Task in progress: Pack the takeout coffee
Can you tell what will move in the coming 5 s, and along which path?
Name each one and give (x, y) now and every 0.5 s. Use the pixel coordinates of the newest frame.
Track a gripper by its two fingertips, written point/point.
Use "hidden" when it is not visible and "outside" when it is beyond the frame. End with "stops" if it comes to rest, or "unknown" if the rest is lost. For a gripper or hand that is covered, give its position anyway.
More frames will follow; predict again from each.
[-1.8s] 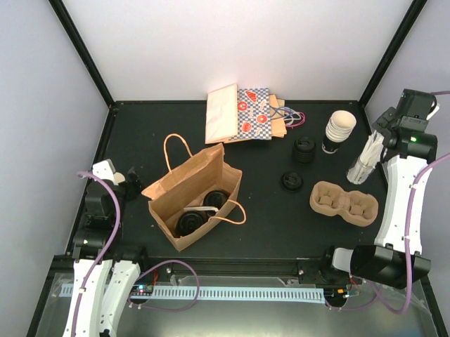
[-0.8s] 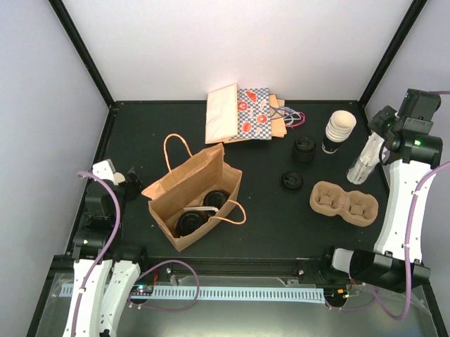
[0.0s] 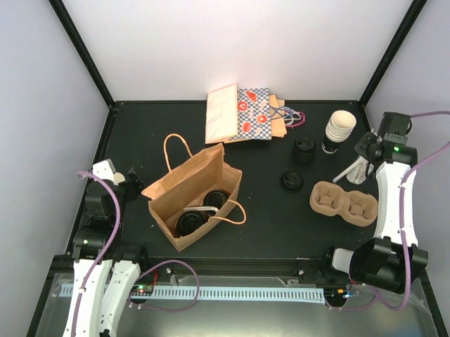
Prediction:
white wrapped straw: (350, 168) (335, 182) (329, 189) (329, 192) stops
cardboard cup carrier: (344, 204) (344, 204) (343, 204) (344, 209) (343, 213) stops
robot's right gripper: (368, 148)/(371, 150) (343, 150)/(360, 160) (304, 172)/(318, 174) (325, 171)/(326, 171) (312, 183)/(322, 186) (306, 173)/(321, 175) (306, 177)/(317, 178) (308, 183)/(318, 185) (322, 170)/(338, 188) (317, 185)/(322, 200) (321, 190)/(321, 190)

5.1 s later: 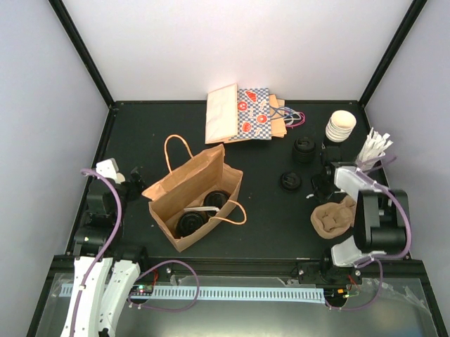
white wrapped straw: (328, 192) (316, 183) (252, 122) (196, 151) (207, 185) (207, 185) (207, 185) (230, 165) (239, 157) stops
brown paper bag with handles: (194, 197) (194, 197) (194, 197) (194, 197) (194, 197) (194, 197) (195, 197) (218, 169) (229, 162) stops
coffee cup with black lid: (191, 224) (191, 224) (191, 224) (191, 224) (191, 224) (191, 224) (191, 224) (214, 194) (220, 185) stops
coffee cup with black lid: (216, 202) (216, 202) (216, 202) (216, 202) (216, 202) (216, 202) (216, 202) (238, 175) (243, 168) stops
bent white wrapped straw: (201, 209) (201, 209) (201, 209) (201, 209) (201, 209) (201, 209) (201, 209) (224, 181) (229, 174) stops
robot's left gripper: (109, 179)/(138, 169) (109, 179)/(138, 169) (109, 179)/(138, 169) (112, 178)/(142, 170) (118, 175)/(147, 170) (121, 164)/(150, 160) (122, 181)/(150, 177) (124, 175)/(152, 170) (130, 165)/(157, 160) (135, 180)/(160, 175) (144, 176)/(167, 172)
robot's right gripper: (317, 194)/(317, 194) (304, 184)/(304, 184) (245, 147)/(245, 147) (206, 176)/(207, 174) (207, 175)/(227, 149) (227, 166)/(246, 151) (220, 162)/(227, 157) (247, 128)/(247, 128) (259, 112)/(281, 105) (288, 158)/(318, 151) (293, 169)/(321, 165)

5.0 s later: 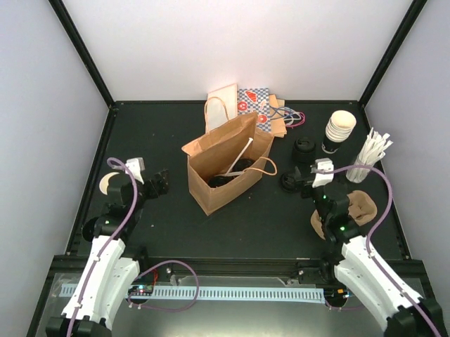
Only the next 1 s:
robot's left gripper: (143, 175)/(167, 171) (130, 164)/(158, 162) (135, 157)/(162, 157)
robot's right gripper: (295, 168)/(322, 165) (310, 164)/(336, 165) (307, 152)/(333, 151)

